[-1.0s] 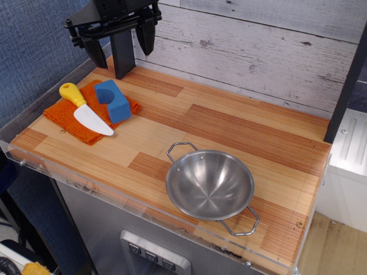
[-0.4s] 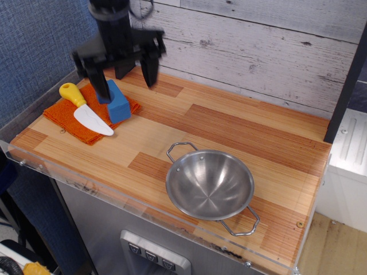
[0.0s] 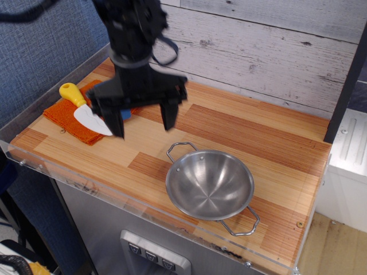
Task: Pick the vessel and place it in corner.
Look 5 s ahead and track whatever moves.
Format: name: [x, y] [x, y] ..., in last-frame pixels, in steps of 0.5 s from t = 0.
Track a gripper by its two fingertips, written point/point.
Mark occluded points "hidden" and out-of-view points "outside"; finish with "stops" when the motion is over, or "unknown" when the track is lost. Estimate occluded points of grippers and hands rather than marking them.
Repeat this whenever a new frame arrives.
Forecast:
steel two-handled bowl: [210, 186] [210, 186] [210, 186] [208, 174] [204, 169] [195, 164] [201, 111] [202, 83] [194, 77] [187, 87] [190, 90]
black robot gripper: [121, 137]/[169, 129] [135, 177]/[184, 174] [146, 196]/[194, 194] [160, 188]/[187, 188] [161, 180]/[175, 178] [153, 169]/[165, 166] [157, 120]/[170, 116] [166, 92]/[177, 88] [162, 85]/[173, 82] [156, 96]/[167, 92] [159, 104]/[169, 100]

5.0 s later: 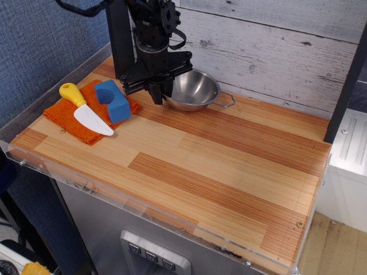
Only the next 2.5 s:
steel two-handled bowl: [190, 90] [175, 100] [172, 101] stops
black robot gripper: [159, 104]/[169, 100] [143, 122]/[159, 114] [132, 129]/[166, 117] [124, 102]/[162, 87] [116, 75]/[157, 58] [109, 53]/[154, 34]

